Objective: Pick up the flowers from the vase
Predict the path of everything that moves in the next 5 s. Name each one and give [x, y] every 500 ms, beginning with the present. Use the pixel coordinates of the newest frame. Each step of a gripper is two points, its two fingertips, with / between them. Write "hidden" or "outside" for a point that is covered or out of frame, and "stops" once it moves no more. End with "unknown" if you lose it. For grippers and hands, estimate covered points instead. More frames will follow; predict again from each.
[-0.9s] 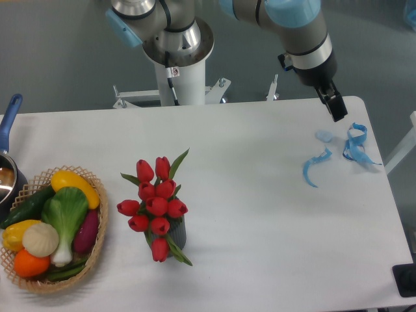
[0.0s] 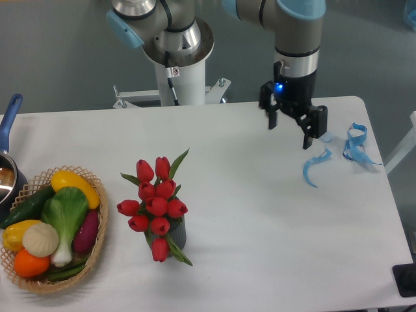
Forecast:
red tulip bouquet: [156, 207] [156, 207] [156, 207] [156, 207] [156, 207] [156, 207] [154, 207] [156, 205] [157, 196] [157, 177] [154, 143]
gripper: [304, 147]/[272, 129] [262, 156]/[227, 139] [219, 170]/[186, 147] [206, 198]/[175, 172] [187, 219]/[159, 189] [177, 220]/[151, 190] [165, 219]/[151, 203] [161, 214]/[155, 207] [164, 208]/[157, 201] [156, 186]/[147, 179] [156, 170]/[144, 163]

